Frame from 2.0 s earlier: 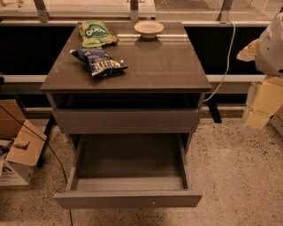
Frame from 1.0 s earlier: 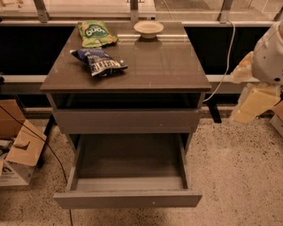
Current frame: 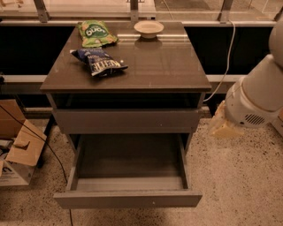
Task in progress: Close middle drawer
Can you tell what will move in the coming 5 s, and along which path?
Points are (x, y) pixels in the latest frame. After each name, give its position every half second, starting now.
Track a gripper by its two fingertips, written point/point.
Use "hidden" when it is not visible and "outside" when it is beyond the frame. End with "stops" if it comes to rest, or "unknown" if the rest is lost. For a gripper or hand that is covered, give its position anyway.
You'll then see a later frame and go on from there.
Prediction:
robot gripper: (210, 127)/(210, 134) (207, 134)/(207, 141) (204, 141)/(204, 149) (193, 154)/(193, 161) (186, 163)/(186, 169) (181, 170)/(181, 176) (179, 174)/(179, 181) (176, 179)/(177, 185) (174, 183)/(174, 189) (173, 188)/(173, 194) (172, 193)/(172, 199)

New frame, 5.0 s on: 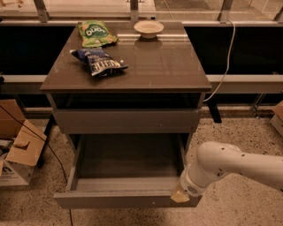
gray middle drawer: (129, 169) (129, 169) (129, 169) (129, 167) (129, 165) (129, 162) (129, 162) (129, 160) (129, 157) (129, 152) (129, 149)
robot gripper: (172, 193)/(172, 199) (171, 194)/(171, 200) (169, 196)/(169, 202) (168, 198)/(167, 203) (165, 198)/(165, 203) (163, 198)/(163, 202) (162, 198)/(162, 203) (159, 191)/(158, 196) (155, 184)/(154, 188) (152, 177)/(151, 181) (150, 172)/(149, 177)

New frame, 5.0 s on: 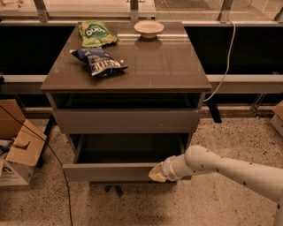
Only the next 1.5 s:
gray middle drawer: (129, 149) (129, 146) (129, 143) (129, 142)
robot gripper: (150, 172)/(149, 177) (148, 168)/(147, 173) (147, 165)/(145, 174) (147, 163)/(143, 177)

